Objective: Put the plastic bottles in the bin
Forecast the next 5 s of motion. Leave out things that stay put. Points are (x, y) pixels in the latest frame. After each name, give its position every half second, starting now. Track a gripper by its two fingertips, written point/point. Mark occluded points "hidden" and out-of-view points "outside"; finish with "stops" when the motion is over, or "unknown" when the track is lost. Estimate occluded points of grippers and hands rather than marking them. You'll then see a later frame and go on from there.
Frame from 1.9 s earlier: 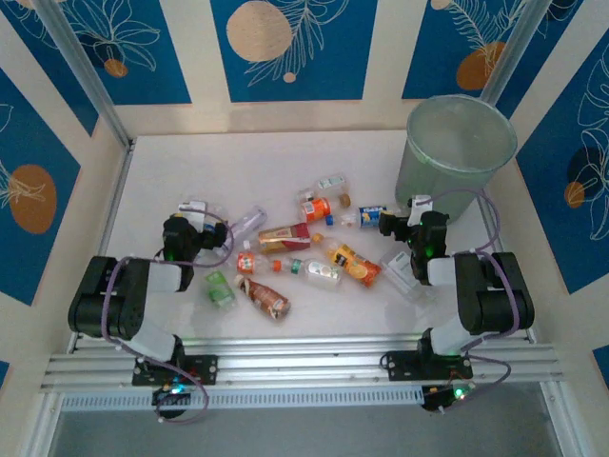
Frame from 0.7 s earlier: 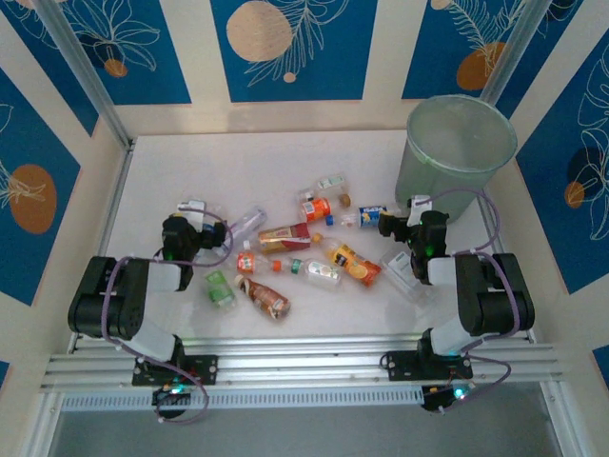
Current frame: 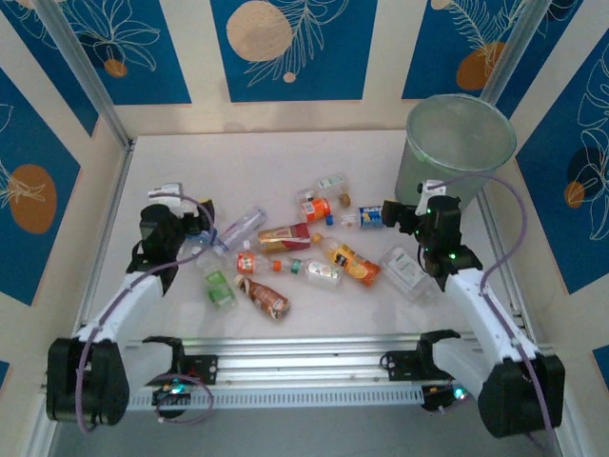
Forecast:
orange juice bottle with yellow cap: (348, 260) (348, 260) (348, 260) (348, 260) (348, 260) (348, 260) (349, 259) (350, 259) (351, 258) (353, 213) (355, 169)
robot's left gripper: (169, 203)/(204, 201) (161, 233)/(195, 221) (174, 232)/(207, 222) (175, 230)/(208, 220) (174, 229)/(207, 219) (174, 228)/(207, 218) stops
robot's right gripper: (391, 202)/(425, 205) (406, 238)/(439, 255) (404, 251)/(437, 269) (417, 243)/(446, 266) (405, 253)/(432, 276) (349, 250)/(382, 250) (331, 249)/(360, 240) (332, 249)/(358, 239) (332, 250)/(356, 241) (331, 243)/(347, 236) (329, 178)/(347, 169)

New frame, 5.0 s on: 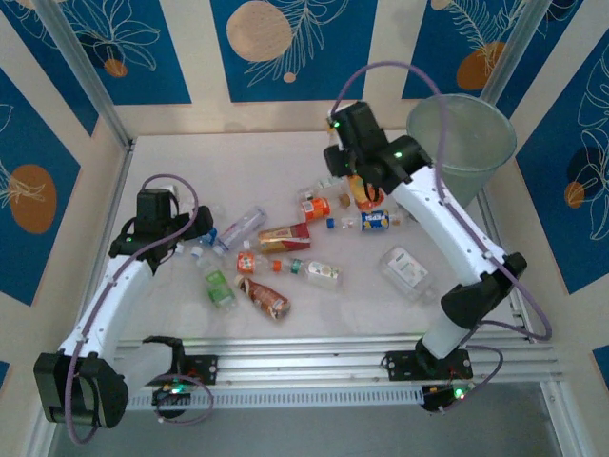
orange juice bottle with yellow cap: (355, 169) (396, 135) (407, 100) (403, 81) (396, 84) (404, 93) (429, 107) (432, 111) (440, 138) (451, 160) (457, 165)
robot's right gripper: (336, 157)/(356, 149) (391, 103)/(414, 101) (390, 80)/(411, 79) (383, 67)/(401, 64) (375, 64)/(394, 62) (371, 88)/(388, 86) (418, 94)/(437, 95) (413, 102)/(430, 101) (424, 106)/(453, 107) (424, 115)/(459, 119) (413, 122)/(444, 126)

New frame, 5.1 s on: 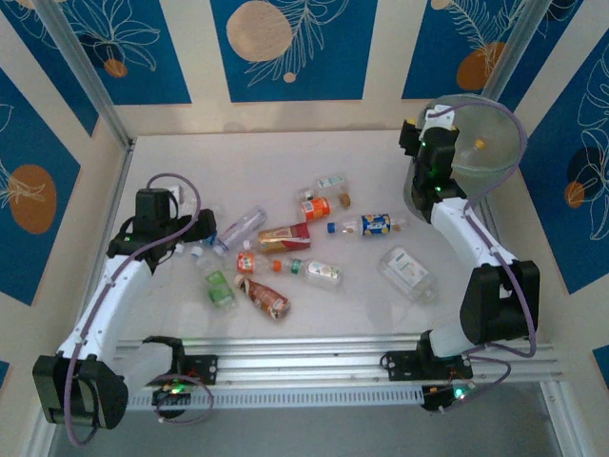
orange juice bottle with yellow cap: (459, 166) (459, 166) (459, 166) (460, 167) (465, 165) (466, 165) (466, 165) (466, 165) (466, 165) (472, 169) (461, 161)
robot's right gripper: (415, 121)/(444, 125) (424, 126)/(445, 129) (422, 126)/(426, 126) (406, 121)/(406, 121) (400, 124)/(417, 123) (395, 122)/(411, 119) (398, 108)/(425, 104) (409, 117)/(440, 114) (419, 131)/(444, 129) (425, 126)/(430, 125) (415, 123)/(420, 122)

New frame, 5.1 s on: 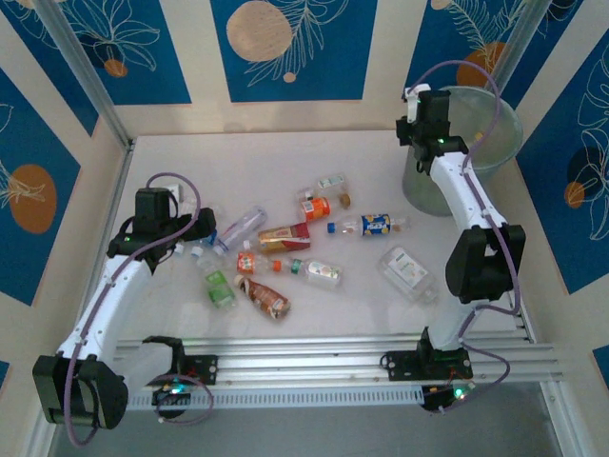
orange juice bottle with yellow cap: (457, 158) (422, 152) hidden hidden hidden hidden hidden hidden hidden hidden hidden
translucent green bin: (461, 149) (425, 144) (409, 144) (391, 145) (384, 145) stops
blue-label water bottle with white cap: (186, 224) (186, 224) (186, 224) (186, 224) (186, 224) (186, 224) (186, 224) (186, 224) (182, 225) (176, 219) (206, 190)
robot's left gripper: (173, 224)/(208, 217) (173, 224)/(208, 217) (173, 224)/(207, 217) (173, 222)/(207, 215) (173, 221)/(207, 212) (165, 213)/(201, 205) (166, 224)/(196, 219) (168, 217)/(194, 211) (167, 220)/(190, 214) (166, 217)/(181, 211) (182, 175)/(196, 168)
robot's right gripper: (408, 121)/(413, 120) (378, 120)/(382, 119) (355, 122)/(359, 121) (338, 129)/(341, 127) (329, 132)/(351, 122) (334, 111)/(370, 101) (346, 127)/(386, 122) (344, 141)/(384, 138) (342, 146)/(382, 144) (338, 148)/(378, 147) (319, 168)/(354, 167)

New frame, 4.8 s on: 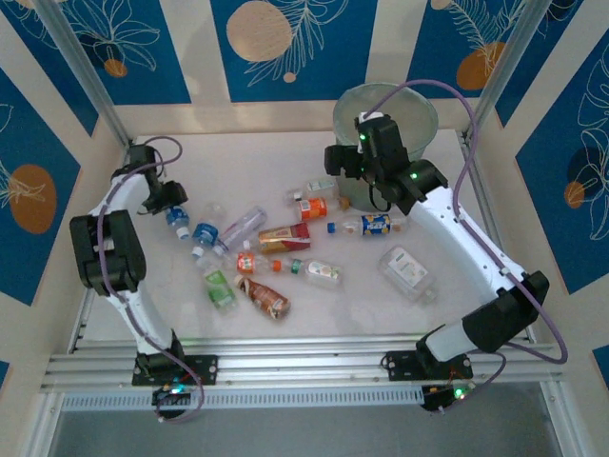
blue-label water bottle with white cap: (174, 209) (242, 168) (275, 154) (283, 152) (288, 151) (340, 110) (358, 101) (373, 94) (388, 103) hidden hidden
robot's left gripper: (167, 206)/(181, 201) (228, 154)/(240, 148) (276, 137)/(286, 132) (285, 139)/(295, 134) (280, 139)/(299, 127) (216, 114)/(246, 110) (191, 147)/(227, 142) (190, 163)/(225, 157) (184, 171)/(219, 164) (185, 183)/(219, 176) (180, 190)/(215, 184)
robot's right gripper: (334, 154)/(372, 152) (302, 179)/(332, 177) (270, 183)/(294, 180) (265, 169)/(282, 165) (271, 165)/(284, 162) (325, 125)/(344, 124) (363, 108)/(383, 107) (363, 106)/(381, 104) (384, 125)/(402, 125) (390, 141)/(408, 141) (383, 141)/(411, 141)

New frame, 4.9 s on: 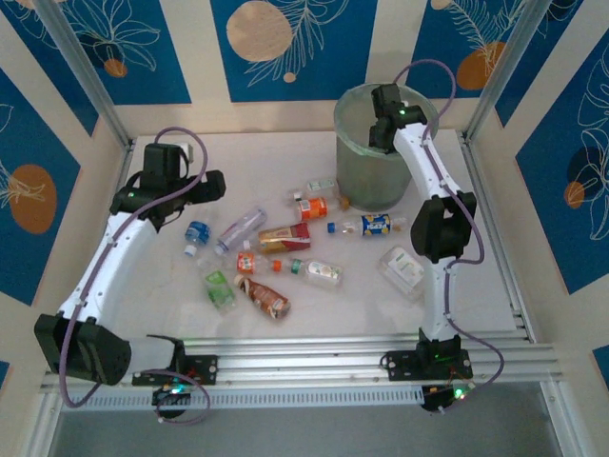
blue-label water bottle with white cap: (200, 228) (200, 228) (200, 228) (199, 228) (200, 211) (228, 182) (265, 164) (279, 160) (282, 160) hidden hidden
robot's left gripper: (180, 188)/(216, 182) (185, 208)/(219, 206) (184, 223)/(212, 221) (188, 227)/(211, 223) (191, 214)/(208, 211) (223, 171)/(238, 166) (271, 153)/(282, 147) (282, 156)/(293, 151) (277, 155)/(297, 144) (207, 122)/(238, 119) (188, 165)/(225, 163)
robot's right gripper: (383, 144)/(411, 144) (375, 128)/(409, 129) (370, 113)/(409, 115) (366, 113)/(406, 115) (358, 121)/(397, 122) (317, 153)/(351, 149) (270, 188)/(295, 183) (260, 181)/(281, 173) (266, 171)/(281, 166) (313, 139)/(335, 137) (363, 105)/(388, 106)

